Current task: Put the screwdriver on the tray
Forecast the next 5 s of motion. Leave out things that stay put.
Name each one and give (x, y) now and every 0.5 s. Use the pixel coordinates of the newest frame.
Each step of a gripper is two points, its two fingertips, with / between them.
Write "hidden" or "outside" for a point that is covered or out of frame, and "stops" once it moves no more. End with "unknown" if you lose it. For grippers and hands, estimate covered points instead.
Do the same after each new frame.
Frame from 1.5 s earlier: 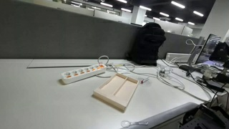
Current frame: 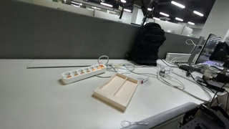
gripper: (141, 26)/(121, 18) (154, 42)/(137, 37) (162, 49)/(145, 44) (163, 51)/(148, 45) (166, 62)/(153, 57) (161, 69)/(149, 64) (157, 72)/(146, 67) (157, 73)/(146, 68) (157, 79)/(146, 75) (155, 81)/(144, 76) (150, 80)/(143, 77)

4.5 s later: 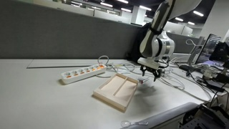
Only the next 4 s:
small screwdriver with red end: (145, 81) (145, 81) (144, 80) (142, 78) (136, 75) (129, 79) (126, 81) (124, 83) (122, 83)
wooden divided tray: (117, 91) (117, 91) (117, 91) (117, 91) (117, 91) (117, 91) (115, 91) (113, 90) (111, 90)
gripper: (154, 81)/(144, 76) (150, 80)/(143, 77) (147, 80)/(144, 78) (145, 78)/(142, 77) (139, 74)/(136, 73) (131, 77)/(128, 76) (130, 80)/(127, 79) (134, 82)/(125, 80) (137, 78)/(125, 75)

